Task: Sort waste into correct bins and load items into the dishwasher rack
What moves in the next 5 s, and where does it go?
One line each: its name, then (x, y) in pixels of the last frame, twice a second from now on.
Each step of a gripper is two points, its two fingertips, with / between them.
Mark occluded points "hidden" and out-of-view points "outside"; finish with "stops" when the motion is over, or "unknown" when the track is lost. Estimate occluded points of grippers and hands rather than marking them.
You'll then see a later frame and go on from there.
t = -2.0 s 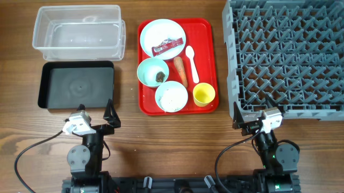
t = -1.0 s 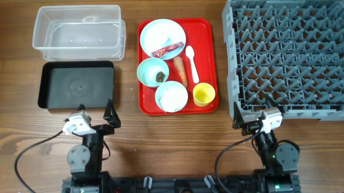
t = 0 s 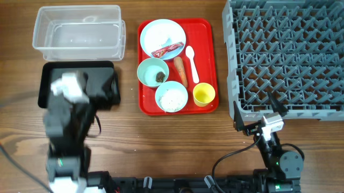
crumpled white napkin: (158, 37) (158, 37) (158, 37) hidden hidden hidden hidden (90, 34) stops
robot's left gripper: (87, 74)/(115, 74) (131, 38)/(159, 42) (142, 24)/(168, 27) (153, 33)/(172, 34) (162, 38)/(162, 38) (131, 2)/(131, 2) (86, 27)/(108, 21) (105, 23)/(130, 24) (157, 38)/(171, 48) (161, 45)/(172, 54) (166, 44)/(166, 44)
robot's right gripper: (235, 101)/(267, 91) (238, 87)/(271, 74) (229, 54)/(258, 39) (222, 63)/(246, 51) stops

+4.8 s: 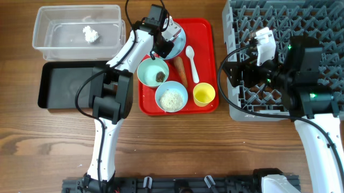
red candy wrapper: (164, 48) hidden hidden (78, 41) stops
green bowl: (153, 72) (153, 72) (153, 72) (153, 72) (153, 72) (150, 72) (149, 72) (149, 71) (148, 71) (149, 67) (142, 61)
brown food scrap: (160, 77) (160, 77) (160, 77) (160, 77) (160, 77) (155, 77) (154, 78) (154, 77) (153, 76) (153, 73) (144, 67)
robot's left gripper: (166, 48)/(167, 49) (138, 13)/(138, 13) (77, 29)/(97, 19) (96, 30)/(121, 21) (158, 52)/(171, 51) (169, 71)/(176, 71) (166, 65)/(178, 65) (159, 66)/(168, 66) (161, 65)/(167, 65) (163, 67)/(163, 67) (160, 54)/(160, 54)

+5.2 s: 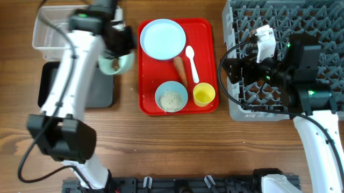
green bowl: (116, 60) (84, 75) (68, 67) (100, 58) (147, 53) (151, 65) (153, 69) stops
brown food scrap: (115, 65) hidden (70, 91) (63, 99) stops
blue bowl: (171, 96) (171, 96) (171, 96) (171, 96) (171, 96) (171, 96) (171, 96) (171, 96) (171, 96) (171, 96) (148, 90)
white rice: (171, 100) (171, 100) (171, 100) (171, 100) (171, 100) (171, 100) (171, 100) (171, 100) (171, 100) (171, 100) (147, 95)
robot's left gripper: (129, 51)/(129, 51) (84, 65)/(84, 65) (59, 61)/(59, 61) (91, 41)/(91, 41) (173, 63)/(173, 63) (165, 72)/(169, 73) (166, 68)/(180, 72) (177, 94)/(188, 101) (178, 107)/(184, 113) (183, 107)/(183, 107) (185, 79)/(185, 79)

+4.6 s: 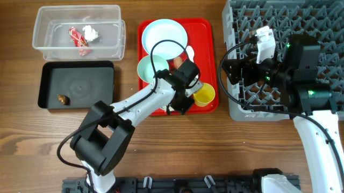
blue bowl: (171, 96) (142, 88) (114, 81) (85, 73) (85, 70) (86, 67) (92, 65) (123, 69) hidden (165, 95) (165, 96)
white rice: (171, 100) (141, 94) (111, 89) (82, 83) (79, 85) (76, 87) (74, 88) stops
robot's left gripper: (183, 106)/(183, 106) (179, 73)/(179, 73) (97, 61)/(97, 61) (84, 65)/(84, 65) (69, 59)/(69, 59) (66, 56)/(66, 56) (80, 55)/(80, 54) (110, 56)/(110, 56) (177, 93)/(177, 93) (178, 100)/(179, 101) (182, 87)/(196, 94)
robot's right gripper: (221, 62)/(246, 51) (221, 61)/(246, 51) (221, 62)/(245, 52) (221, 62)/(245, 52) (221, 62)/(245, 52) (221, 63)/(245, 52) (221, 63)/(245, 52) (222, 62)/(246, 52) (222, 61)/(247, 51) (222, 62)/(247, 51) (225, 52)/(251, 43)

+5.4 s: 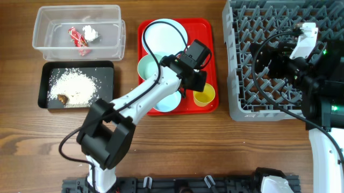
yellow cup: (204, 94) (204, 94) (205, 91) (194, 69) (183, 46) (185, 46) (185, 46) (192, 43) (229, 48) (261, 86) (258, 93)
robot's left gripper: (192, 81)/(203, 84) (191, 87)/(200, 89) (199, 95)/(199, 95) (171, 52)/(171, 52) (173, 49)/(173, 49) (176, 50)/(176, 50) (176, 50)/(176, 50) (175, 51)/(177, 49) (159, 51)/(170, 48) (142, 52)/(158, 48) (141, 53)/(158, 49)
robot's right gripper: (251, 45)/(278, 44) (249, 47)/(276, 46) (249, 48)/(274, 48) (237, 48)/(258, 43) (198, 56)/(201, 35) (189, 58)/(192, 37) (189, 56)/(190, 42) (198, 50)/(200, 37) (229, 53)/(239, 55) (260, 88)/(278, 94) (252, 92)/(271, 98)

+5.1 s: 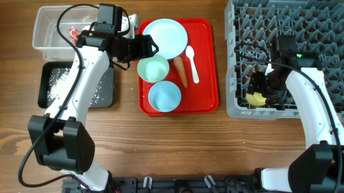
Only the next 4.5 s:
white plastic spoon: (192, 64) (192, 64) (192, 64) (192, 64) (193, 64) (194, 63) (198, 62) (217, 51) (240, 52) (239, 65)
robot's left gripper: (141, 53)/(158, 49) (141, 54)/(158, 50) (141, 54)/(158, 50) (130, 57)/(148, 51) stops
robot's right gripper: (251, 91)/(271, 96) (254, 70)/(277, 76) (203, 38)/(222, 37) (180, 53)/(196, 51) (189, 56)/(200, 55) (193, 58)/(195, 58) (195, 62)/(197, 62) (229, 36)/(231, 36) (241, 45)/(243, 45) (235, 47)/(249, 47)

